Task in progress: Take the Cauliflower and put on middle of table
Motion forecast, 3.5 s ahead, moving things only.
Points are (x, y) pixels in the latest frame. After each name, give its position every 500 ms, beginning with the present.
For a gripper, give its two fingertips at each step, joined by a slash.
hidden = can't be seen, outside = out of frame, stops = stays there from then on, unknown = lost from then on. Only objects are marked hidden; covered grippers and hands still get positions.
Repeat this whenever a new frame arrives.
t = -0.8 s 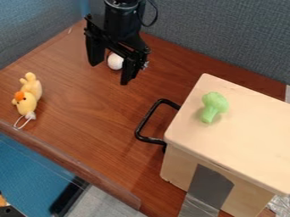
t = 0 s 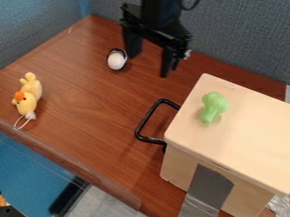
green toy cauliflower: (214, 106) (214, 106) (214, 106) (210, 106) (175, 99) (119, 106) (77, 128) (71, 133)
black robot gripper: (133, 57)/(164, 76) (186, 67)/(218, 92) (194, 85)/(223, 114) (191, 98)/(214, 123) (160, 98)/(181, 116) (106, 106)/(127, 120) (64, 127)/(82, 141) (56, 127)/(76, 145)

